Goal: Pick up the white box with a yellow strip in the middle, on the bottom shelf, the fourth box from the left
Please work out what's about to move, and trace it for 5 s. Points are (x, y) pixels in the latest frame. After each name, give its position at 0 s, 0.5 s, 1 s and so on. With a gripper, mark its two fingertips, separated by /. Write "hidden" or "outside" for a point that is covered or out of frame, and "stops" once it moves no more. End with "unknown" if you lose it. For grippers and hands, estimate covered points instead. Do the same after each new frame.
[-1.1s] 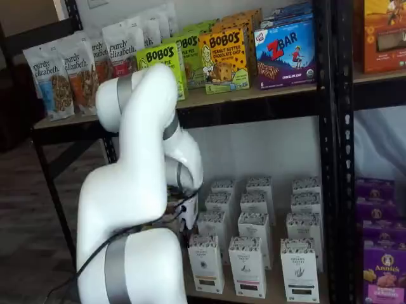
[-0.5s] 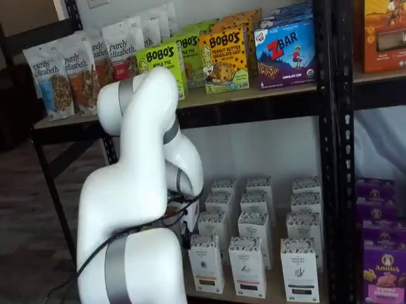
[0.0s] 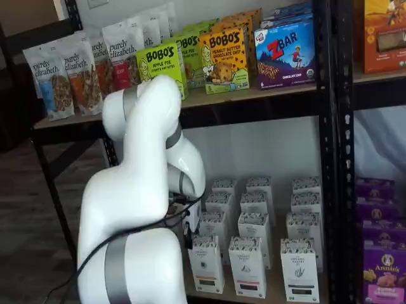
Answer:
white box with yellow strip: (206, 264) (206, 264) (206, 264) (206, 264) (206, 264) (206, 264) (206, 264) (206, 265) (204, 267) (201, 270) (198, 275)
gripper: (189, 241)/(195, 223) (194, 242)/(200, 224) (197, 245)/(202, 227) (198, 248)/(204, 230) (199, 251)/(205, 233) (201, 250)/(206, 236) (202, 251)/(206, 236) (202, 249)/(205, 239) (201, 250)/(204, 240) (198, 255)/(201, 244) (194, 261)/(198, 250)

